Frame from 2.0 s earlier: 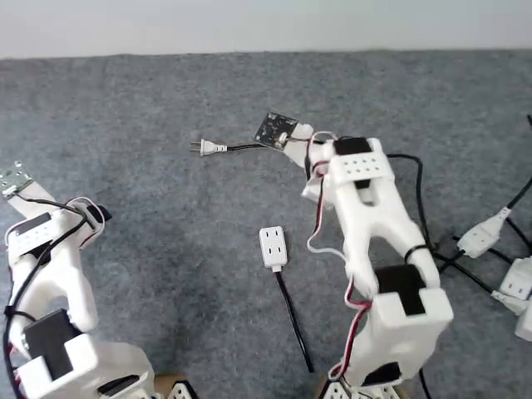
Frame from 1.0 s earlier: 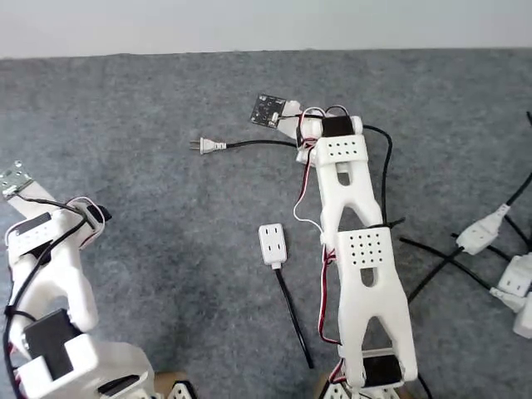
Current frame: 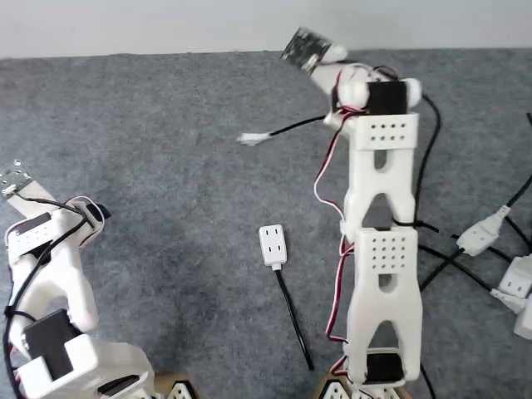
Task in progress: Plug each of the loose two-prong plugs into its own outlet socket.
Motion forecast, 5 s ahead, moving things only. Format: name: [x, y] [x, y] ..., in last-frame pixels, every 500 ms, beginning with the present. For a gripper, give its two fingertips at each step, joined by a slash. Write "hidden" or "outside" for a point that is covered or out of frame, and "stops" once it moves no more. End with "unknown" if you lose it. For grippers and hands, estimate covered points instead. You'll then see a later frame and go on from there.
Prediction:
white two-prong plug with black cord: [301, 126] [351, 140] [377, 231] [394, 275] [376, 247] [364, 238] stops
right gripper: [356, 114]/[351, 119] [385, 127]/[380, 132] [395, 199]/[389, 204] [399, 234]/[393, 239] [388, 202]/[382, 205] [372, 202]/[364, 205] [417, 158]/[394, 160] [422, 201]/[396, 200] [409, 225]/[383, 226] [399, 244]/[374, 247] [397, 251]/[371, 254]

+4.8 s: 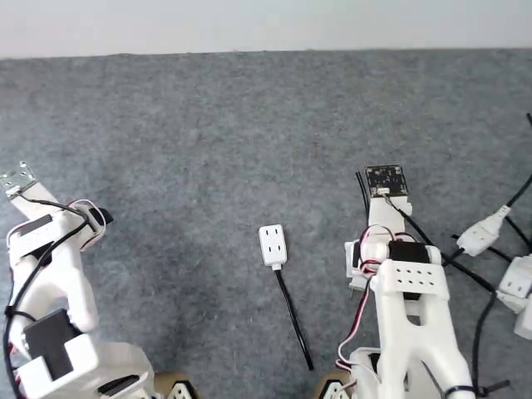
white two-prong plug with black cord: [364, 238] [364, 238] [364, 238] [364, 238] [365, 237] hidden hidden hidden [338, 224] [279, 211] [230, 200]
left gripper: [113, 220]/[78, 239] [113, 220]/[78, 239] [113, 220]/[78, 239] [113, 220]/[78, 239] [113, 220]/[78, 239] [113, 220]/[78, 239] [113, 220]/[78, 239] [113, 220]/[78, 239] [119, 225]/[84, 240] [149, 247]/[114, 240] [177, 267]/[142, 243]
right gripper: [397, 253]/[372, 255] [396, 249]/[370, 251] [387, 252]/[362, 254] [377, 255]/[354, 258] [382, 253]/[358, 255] [374, 263]/[361, 264] [370, 263]/[360, 264] [369, 260]/[358, 262] [358, 256]/[347, 259] [314, 249]/[302, 255] [276, 243]/[266, 251]

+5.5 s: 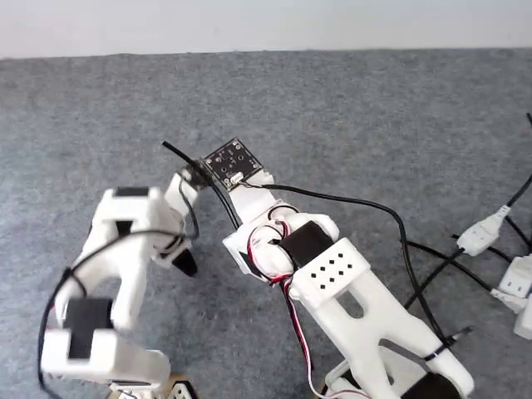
white two-prong plug with black cord: [225, 201] [235, 210] [250, 211] [274, 202] [272, 205] [269, 205] [272, 195] [272, 193] [270, 203] [267, 218] [260, 226]
left gripper: [194, 276]/[161, 251] [195, 283]/[165, 254] [187, 264]/[154, 246] [163, 209]/[119, 219] stops
right gripper: [270, 244]/[260, 253] [270, 243]/[260, 252] [274, 239]/[263, 247] [284, 232]/[272, 237] [282, 234]/[270, 239] [280, 232]/[269, 238] [281, 227]/[269, 233] [281, 226]/[270, 232] [281, 232]/[269, 237] [281, 243]/[270, 249] [279, 250]/[268, 257]

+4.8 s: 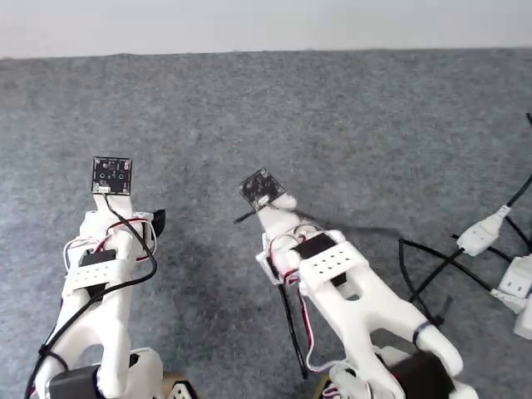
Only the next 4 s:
white two-prong plug with black cord: [264, 228] [251, 223] [291, 203] [417, 208] [488, 231] [494, 243] stops
white outlet socket with black cord: [284, 294] [282, 287] [315, 280] [406, 274] [446, 270] [460, 284] [466, 291] stops
left gripper: [164, 209]/[120, 219] [164, 209]/[120, 219] [164, 209]/[120, 219] [164, 209]/[120, 219] [167, 208]/[122, 217] [164, 212]/[119, 224] [164, 239]/[117, 249] [153, 259]/[109, 270] [130, 278]/[91, 294]
right gripper: [281, 251]/[270, 258] [275, 249]/[265, 256] [315, 234]/[304, 239] [430, 239]/[419, 236] [489, 252]/[476, 242] [478, 263]/[461, 253] [441, 279]/[423, 273] [416, 292]/[404, 290] [411, 296]/[402, 295]

